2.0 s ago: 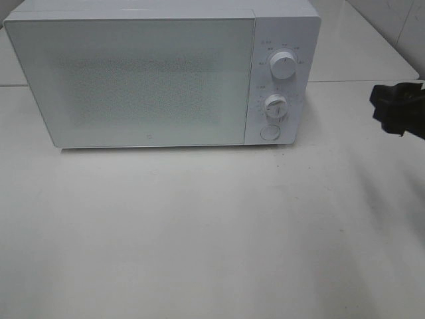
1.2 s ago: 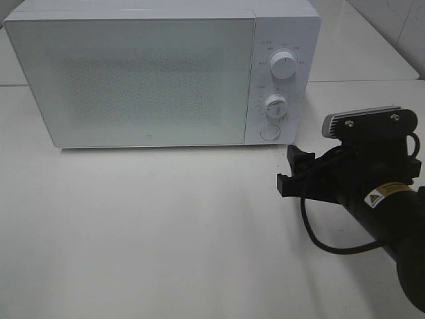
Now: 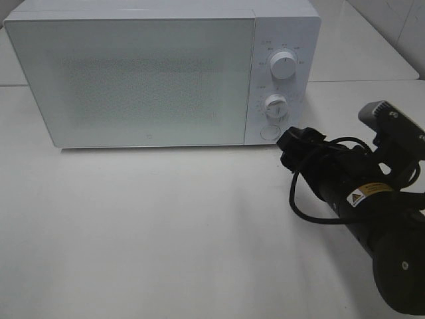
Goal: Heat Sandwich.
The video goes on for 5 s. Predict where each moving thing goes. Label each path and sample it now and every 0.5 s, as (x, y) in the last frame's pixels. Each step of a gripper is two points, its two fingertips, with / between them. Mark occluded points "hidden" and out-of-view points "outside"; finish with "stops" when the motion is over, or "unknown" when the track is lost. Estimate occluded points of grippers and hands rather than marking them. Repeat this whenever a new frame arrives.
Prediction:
white microwave door: (141, 82) (141, 82) (141, 82) (141, 82) (141, 82) (141, 82) (141, 82) (141, 82) (141, 82) (116, 118) (91, 141)
black robot gripper: (295, 132)/(299, 135) (303, 128)/(303, 134) (303, 149)/(303, 155) (296, 162)/(296, 167) (275, 156)/(275, 161) (272, 136)/(272, 141) (270, 130)/(270, 136) stops

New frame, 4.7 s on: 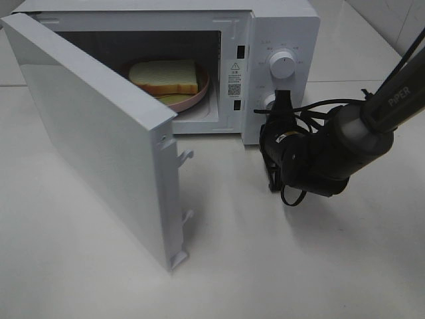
white microwave door: (101, 134) (84, 145) (74, 152) stops
black robot gripper: (267, 129)/(267, 134) (267, 129)/(267, 134) (269, 127)/(269, 132) (271, 135)/(271, 140) (264, 163)/(267, 167) (259, 180)/(263, 183) (264, 179)/(270, 181) (277, 177)/(281, 180) (288, 178)/(290, 182) (297, 181)/(298, 186) (281, 178)/(282, 182)

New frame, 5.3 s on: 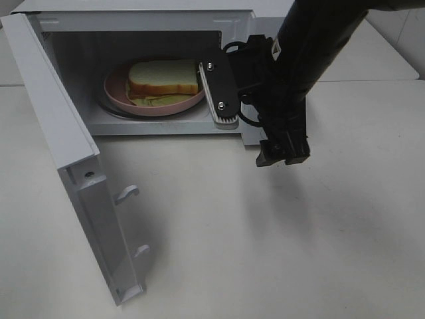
pink plate with sandwich: (157, 86) (157, 86) (157, 86) (157, 86) (157, 86) (158, 81) (158, 81) (161, 83) (163, 84) (163, 101) (163, 111)
black robot gripper: (257, 161)/(258, 166) (210, 141)/(212, 147) (184, 125)/(184, 140) (161, 112)/(160, 134) (162, 104)/(162, 125) (161, 104)/(161, 116) (163, 106)/(163, 115) (167, 110)/(167, 117) (169, 111)/(169, 118) (172, 126)/(172, 134) (183, 139)/(182, 147)

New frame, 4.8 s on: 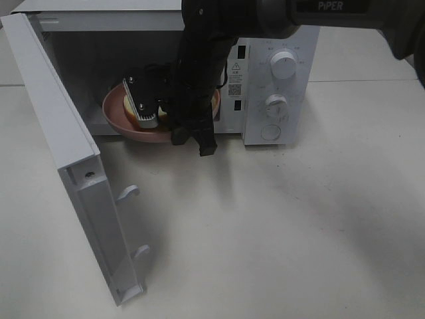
pink plate with sandwich: (161, 108) (165, 117) (182, 125) (214, 138) (263, 163) (317, 179) (377, 182) hidden hidden hidden hidden
black robot gripper: (178, 134)/(177, 142) (193, 147)/(192, 156) (221, 157)/(219, 165) (266, 164)/(264, 173) (326, 188)/(324, 197) (370, 210)/(368, 220) (396, 231)/(394, 242) (406, 211)/(404, 222) (413, 185)/(413, 195) (422, 168)/(422, 177) (413, 195)/(409, 204)

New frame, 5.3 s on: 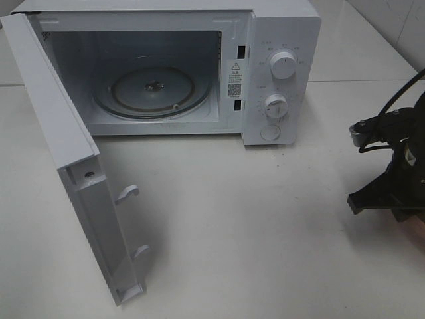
black robot gripper: (408, 209)/(402, 219) (393, 218)/(384, 227) (401, 218)/(374, 231) (408, 213)/(370, 230) (414, 205)/(381, 220) (422, 189)/(410, 207) outside outside outside outside outside

